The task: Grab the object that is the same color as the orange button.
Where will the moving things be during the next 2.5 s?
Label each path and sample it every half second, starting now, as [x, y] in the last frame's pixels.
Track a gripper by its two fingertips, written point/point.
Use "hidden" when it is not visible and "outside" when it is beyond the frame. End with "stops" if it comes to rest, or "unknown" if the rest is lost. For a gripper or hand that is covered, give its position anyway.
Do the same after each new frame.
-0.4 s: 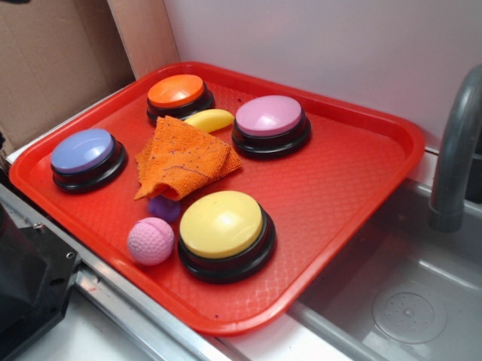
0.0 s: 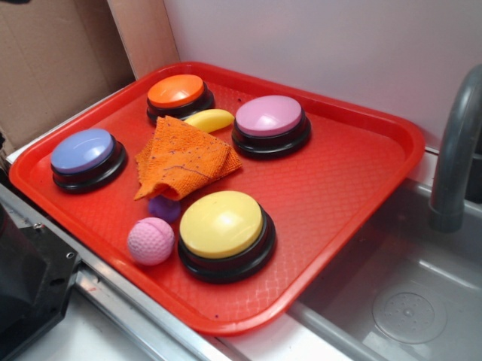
robot's right gripper: outside/[23, 0] [18, 45]/[70, 39] [80, 146]/[143, 127] [129, 169]/[184, 149] [157, 184]/[209, 168] [170, 180]/[207, 169]

